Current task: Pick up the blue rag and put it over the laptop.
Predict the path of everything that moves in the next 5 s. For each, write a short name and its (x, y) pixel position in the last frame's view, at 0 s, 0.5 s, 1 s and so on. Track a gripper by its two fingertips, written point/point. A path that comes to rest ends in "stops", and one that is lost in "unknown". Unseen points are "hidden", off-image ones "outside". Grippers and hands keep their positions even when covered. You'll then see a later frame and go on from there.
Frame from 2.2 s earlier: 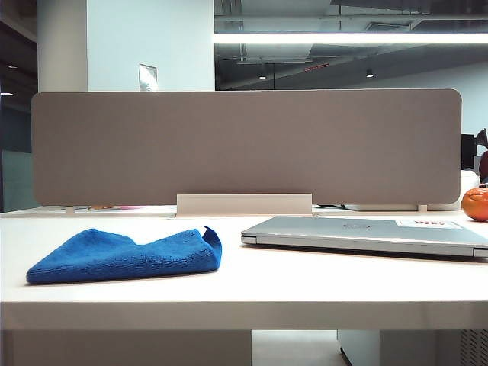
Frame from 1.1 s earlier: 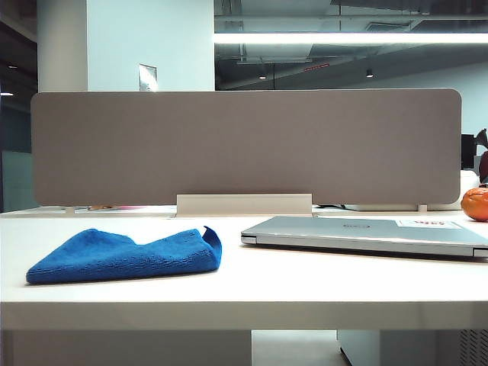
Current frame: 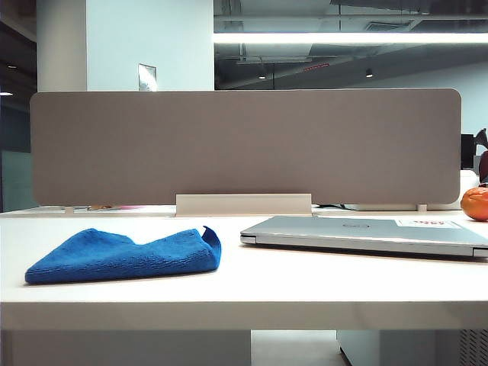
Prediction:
blue rag: (130, 258) (130, 258) (130, 258) (130, 258) (130, 258) (130, 257) (161, 248) (234, 227) (307, 207) (348, 198) (333, 209)
robot's left gripper: outside outside outside (50, 179)/(51, 179) (46, 258)/(90, 248) (72, 259)/(113, 251) (132, 221)/(134, 220) (229, 110)/(231, 109) (320, 126)/(322, 125) (334, 176)/(341, 173) (294, 199)/(334, 183)

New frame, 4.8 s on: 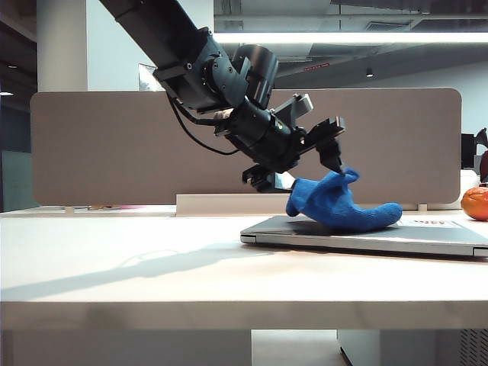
blue rag: (339, 205) (325, 215) stops
robot's left gripper: (306, 189)/(346, 172) (275, 209)/(315, 194) (239, 200)/(278, 192) (221, 129)/(222, 129) (198, 91)/(199, 91) (151, 87)/(152, 87) (88, 77)/(89, 77) (39, 50)/(41, 49) (29, 54)/(31, 53) outside outside

